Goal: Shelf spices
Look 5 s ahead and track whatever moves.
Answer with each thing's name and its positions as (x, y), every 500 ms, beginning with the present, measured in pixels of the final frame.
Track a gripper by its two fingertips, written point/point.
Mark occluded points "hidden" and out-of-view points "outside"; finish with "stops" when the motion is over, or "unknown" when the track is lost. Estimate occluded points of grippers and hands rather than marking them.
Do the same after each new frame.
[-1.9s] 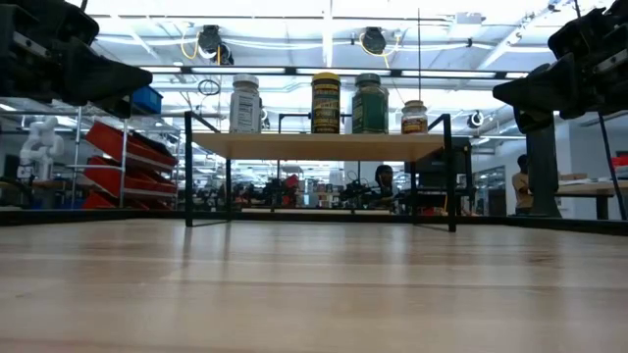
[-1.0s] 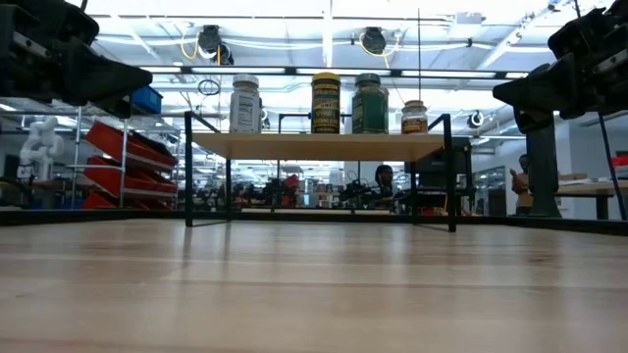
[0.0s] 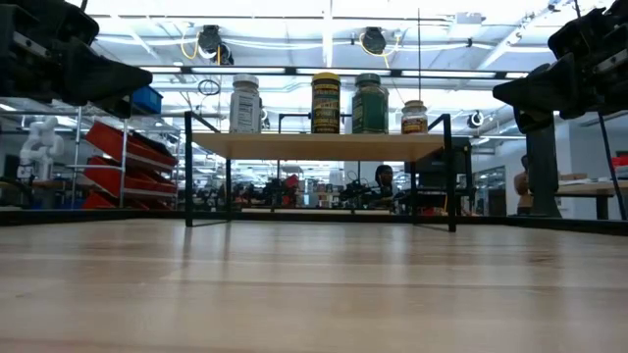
robot's left gripper: (151, 81)/(150, 81) (151, 81)/(150, 81) (151, 81)/(150, 81) (152, 81)/(151, 81) (153, 77)/(152, 77) (149, 27)/(148, 26) outside outside outside outside outside
robot's right gripper: (492, 95)/(492, 95) (492, 95)/(492, 95) (492, 96)/(492, 96) (492, 95)/(492, 95) (492, 95)/(492, 95) (492, 95)/(492, 95) (492, 94)/(492, 94) (492, 94)/(492, 94) (497, 73)/(497, 73) outside (456, 3)/(456, 3)

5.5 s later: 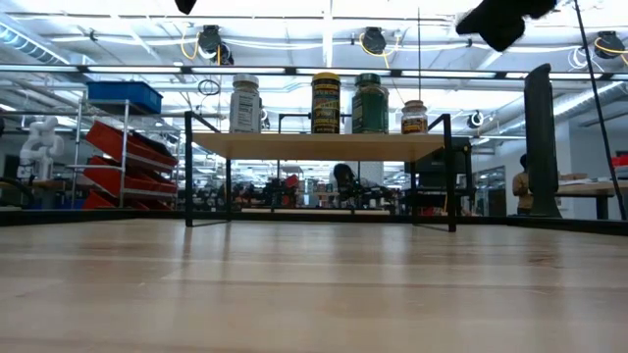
robot's left gripper: outside (241, 1)/outside outside outside (244, 45)/(246, 36) (242, 71)/(253, 68) (239, 82)/(250, 79) (238, 85)/(250, 82) (242, 94)/(253, 93) stops
robot's right gripper: (458, 34)/(458, 34) (462, 27)/(462, 27) (462, 27)/(462, 27) (462, 27)/(462, 27) (458, 19)/(458, 19) stops

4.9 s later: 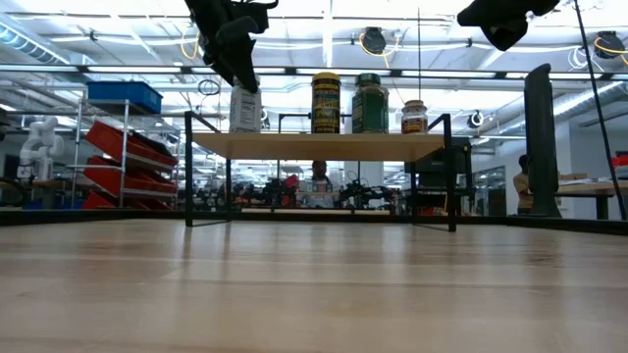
white-capped bagel seasoning jar: (245, 105) (246, 104) (245, 103) (258, 79) (276, 35) (312, 0) (339, 0) (353, 3) (351, 9) (351, 6) (358, 1)
robot's left gripper: (246, 95)/(254, 92) (248, 94)/(254, 91) (248, 92)/(254, 89) (261, 68)/(267, 58) (284, 19)/outside outside outside outside outside outside outside
robot's right gripper: (459, 22)/(459, 22) (459, 22)/(459, 22) (459, 22)/(459, 22) (453, 10)/(453, 10) outside outside/(355, 2) outside/(344, 12) outside/(339, 27) outside/(340, 22) outside/(339, 17) outside/(339, 5)

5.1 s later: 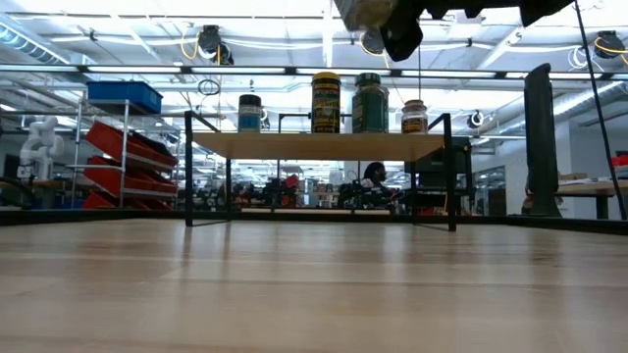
white-capped bagel seasoning jar: (360, 0) (379, 0) (396, 0) (405, 0) (406, 0) (407, 0) (407, 0) (404, 0) (398, 0) (371, 4) (337, 13)
robot's right gripper: outside outside outside outside outside outside outside outside outside outside outside/(385, 9)

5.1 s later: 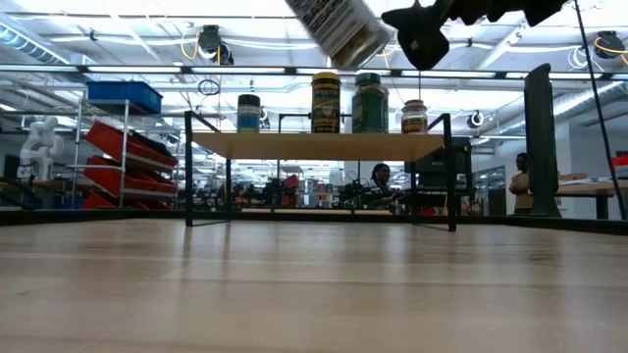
white-capped bagel seasoning jar: (331, 15) (241, 68) (181, 98) (151, 108) (128, 112) (128, 133) (110, 154) (93, 174) (105, 177) (115, 182) (114, 182)
robot's left gripper: outside (249, 65)/(235, 52) (202, 87)/(185, 76) (165, 76)/(147, 64) (143, 104)/(129, 90) (141, 118)/(128, 106) (128, 145)/(113, 133) (114, 159)/(97, 150) (122, 158)/(106, 149) (131, 158)/(114, 148) (142, 137)/(126, 120)
robot's right gripper: outside/(384, 18) outside/(388, 24) outside/(395, 35) outside/(428, 29) outside/(440, 18) outside/(422, 19) outside/(420, 24) stops

